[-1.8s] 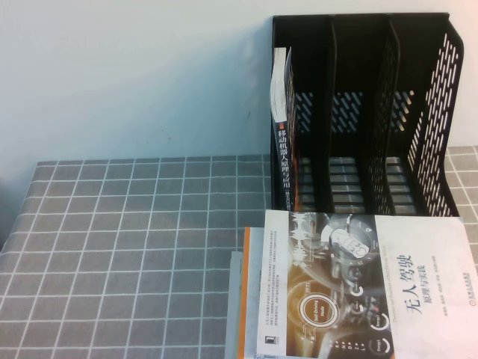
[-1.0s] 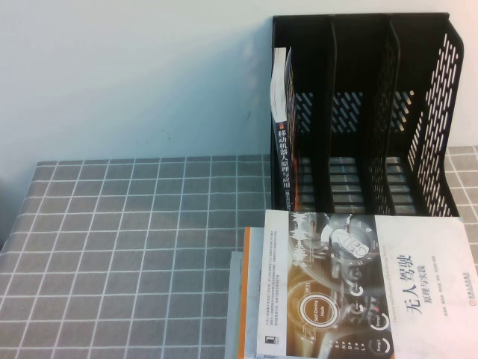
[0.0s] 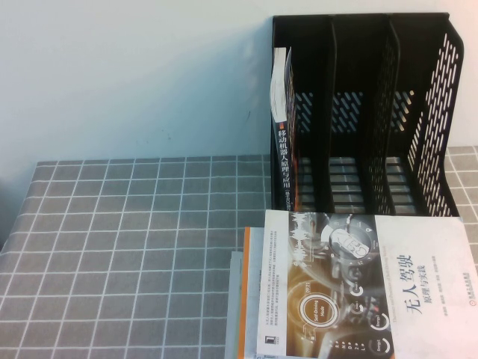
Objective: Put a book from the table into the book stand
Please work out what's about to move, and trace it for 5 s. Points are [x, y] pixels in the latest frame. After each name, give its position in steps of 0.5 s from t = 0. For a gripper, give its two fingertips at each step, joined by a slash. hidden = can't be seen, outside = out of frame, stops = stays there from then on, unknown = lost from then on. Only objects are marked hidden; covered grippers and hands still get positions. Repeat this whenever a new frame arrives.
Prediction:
robot's left gripper: outside outside outside outside outside outside outside outside outside [24, 269]/[24, 269] [130, 281]/[130, 281]

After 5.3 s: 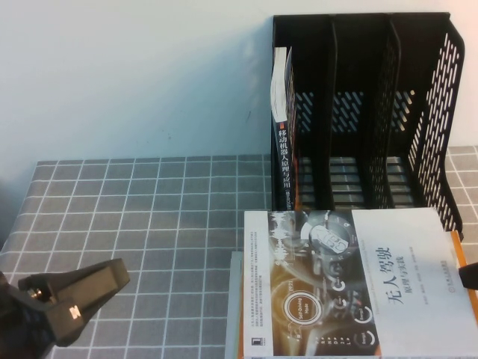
white book with brown dashboard cover picture: [351, 284] [330, 283] [305, 283] [305, 283] [298, 275] [275, 249] [303, 130] [338, 76] [338, 97] [341, 118] [343, 126]
robot's left gripper: [129, 267]/[129, 267] [148, 259]/[155, 254] [178, 281]/[202, 254] [209, 282]/[228, 254] [227, 286]/[236, 271] [204, 241]/[206, 237] [265, 58]/[271, 54] [290, 10]/[298, 6] [298, 44]/[307, 41] [341, 68]/[350, 66] [326, 72]/[335, 70]
robot's right gripper: [460, 276]/[460, 276] [428, 281]/[428, 281] [412, 279]/[412, 279] [412, 279]/[412, 279] [411, 279]/[411, 279] [417, 260]/[417, 260] [453, 233]/[453, 233] [461, 240]/[461, 240] [463, 236]/[463, 236] [465, 231]/[465, 231] [474, 210]/[474, 210]

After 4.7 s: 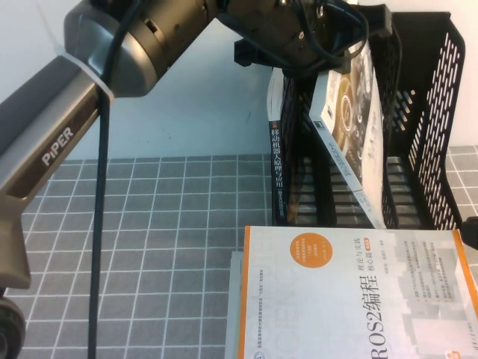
white book with brown dashboard cover picture: [349, 126] [338, 126] [348, 132] [357, 139] [367, 142] [375, 141] stops
robot's left gripper: [336, 64]/[345, 62] [324, 80]/[333, 79] [326, 75]/[334, 73] [319, 80]/[355, 75] outside [152, 16]/[152, 16] [144, 146]/[144, 147] [167, 150]/[168, 151] [170, 153]/[171, 154] [46, 272]/[47, 272] outside
robot's right gripper: [467, 226]/[467, 226] [476, 207]/[476, 207] [476, 206]/[476, 206] [472, 212]/[472, 212] outside outside outside outside outside stops

